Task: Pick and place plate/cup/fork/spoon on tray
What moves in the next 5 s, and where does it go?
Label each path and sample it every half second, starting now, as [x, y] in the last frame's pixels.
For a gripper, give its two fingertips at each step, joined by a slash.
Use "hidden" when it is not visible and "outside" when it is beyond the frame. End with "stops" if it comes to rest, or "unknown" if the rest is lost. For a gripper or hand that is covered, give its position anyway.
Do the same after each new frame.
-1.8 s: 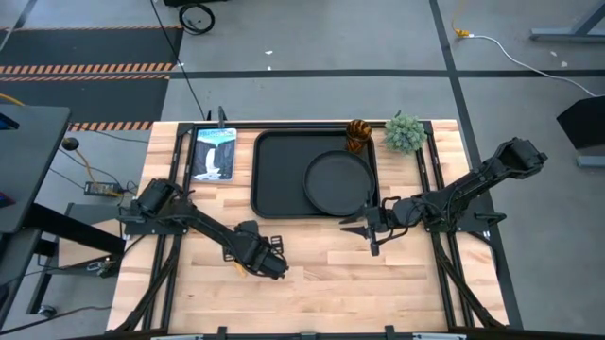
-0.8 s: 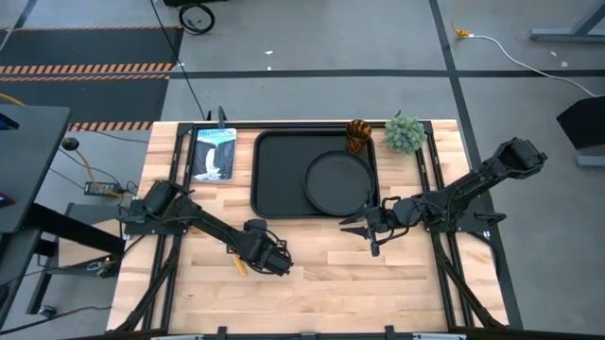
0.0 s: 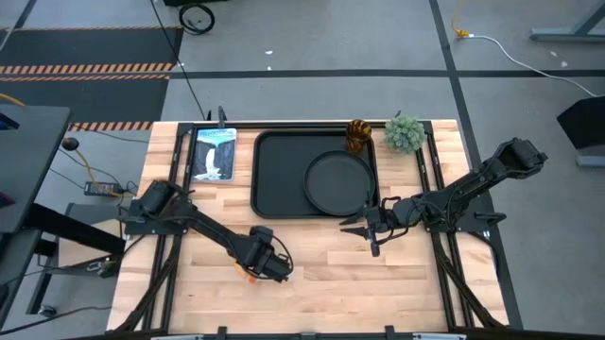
fork with orange handle: [251, 257] hidden [283, 196] [287, 180] stops
robot's left gripper: [263, 255]/[263, 255] [268, 240]/[269, 240] [286, 196]/[287, 197] [291, 179]/[291, 179] [290, 182]/[291, 182] [287, 181]/[293, 181] [282, 215]/[288, 217] [241, 246]/[248, 247] [228, 253]/[235, 253] [231, 256]/[238, 255] [234, 255]/[237, 255]

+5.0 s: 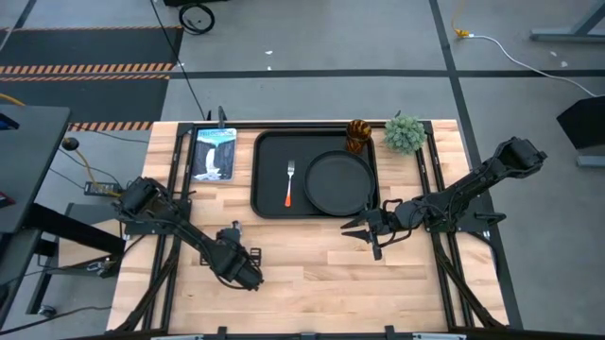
spoon with yellow handle: [233, 248] [233, 236] [249, 200] [259, 192] [269, 185] [277, 178] stops
robot's left gripper: [234, 255]/[237, 255] [235, 242]/[238, 242] [250, 206]/[253, 206] [271, 182]/[274, 182] [276, 183]/[279, 183] [276, 181]/[281, 181] [282, 180]/[289, 182] [289, 181]/[295, 187] [319, 174]/[321, 183] [324, 179]/[324, 188] [327, 176]/[328, 186]
robot's right gripper: [342, 233]/[341, 228] [342, 233]/[341, 228] [342, 233]/[341, 228] [342, 233]/[341, 228] [342, 233]/[341, 228] [342, 233]/[341, 228] [345, 232]/[344, 226] [359, 211]/[358, 210] [365, 195]/[365, 194] [368, 177]/[368, 176] [368, 177]/[368, 176]

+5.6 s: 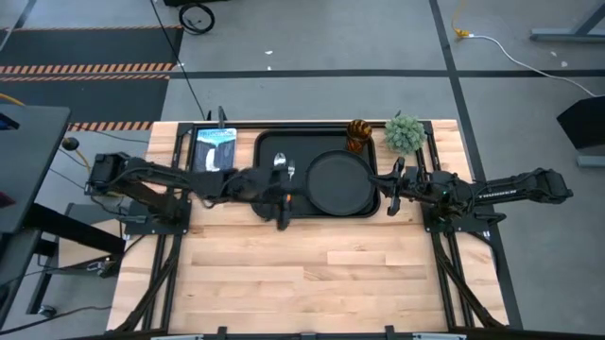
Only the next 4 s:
robot's left gripper: [311, 193]/[313, 201] [269, 200]/[269, 209] [243, 195]/[242, 204] [239, 199]/[239, 208] [235, 202]/[234, 211] [231, 210]/[229, 220] stops

